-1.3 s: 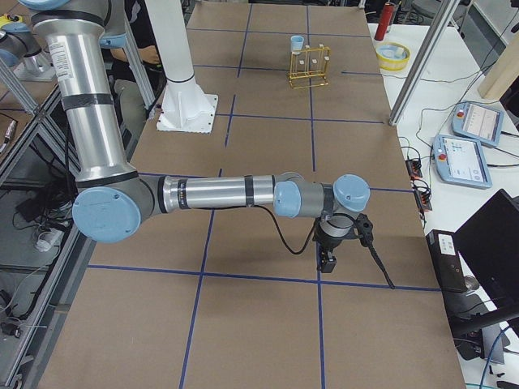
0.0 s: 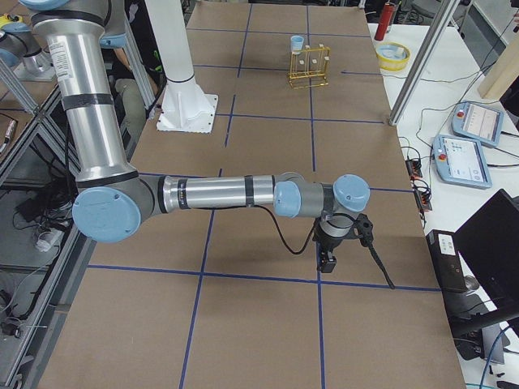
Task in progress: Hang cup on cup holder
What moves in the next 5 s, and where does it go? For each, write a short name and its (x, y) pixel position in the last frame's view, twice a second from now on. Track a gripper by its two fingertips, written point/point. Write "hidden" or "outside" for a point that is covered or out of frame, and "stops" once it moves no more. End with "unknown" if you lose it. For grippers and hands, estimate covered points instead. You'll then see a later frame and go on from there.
robot's left gripper: outside outside outside outside outside outside outside/(311, 7) (302, 14)/(303, 20) (294, 20)/(296, 27) (289, 28)/(292, 34) (285, 33)/(288, 40)

